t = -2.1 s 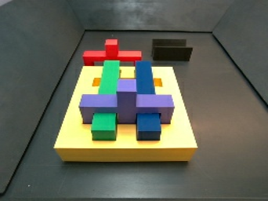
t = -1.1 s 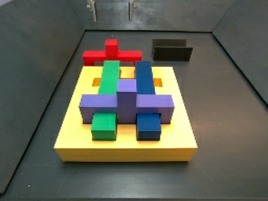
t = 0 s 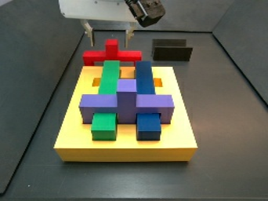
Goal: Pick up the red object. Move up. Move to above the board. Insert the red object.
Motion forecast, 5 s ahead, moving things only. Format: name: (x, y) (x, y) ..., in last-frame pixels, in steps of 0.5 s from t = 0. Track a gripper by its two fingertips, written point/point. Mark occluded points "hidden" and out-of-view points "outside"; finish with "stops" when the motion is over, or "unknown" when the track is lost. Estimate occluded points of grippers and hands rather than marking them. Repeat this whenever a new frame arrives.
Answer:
red three-pronged block: (112, 57) (112, 57) (112, 57) (112, 57) (109, 55) (109, 56) (109, 54) (107, 41) (102, 1) (104, 0) (124, 0)
robot gripper: (93, 46)/(126, 47) (92, 49)/(125, 51) (91, 52)/(124, 53) (93, 51)/(122, 53) (101, 50)/(116, 50) (102, 50)/(116, 50) (101, 49)/(116, 49) (100, 43)/(115, 43) outside outside outside

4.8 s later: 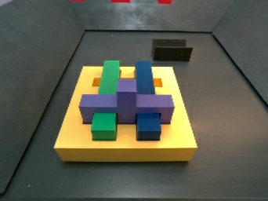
red three-pronged block: (120, 0) (130, 0) (138, 11) (136, 26) (133, 35) (131, 43) (129, 51) (128, 55) (127, 58) (127, 61) (127, 64)
robot gripper: outside outside outside (124, 18)/(145, 18) (122, 25)/(143, 25) (120, 34)/(141, 33) (118, 42)/(138, 42) (118, 46)/(137, 46) (117, 50)/(137, 50) (117, 53)/(136, 53) (118, 56)/(137, 56)

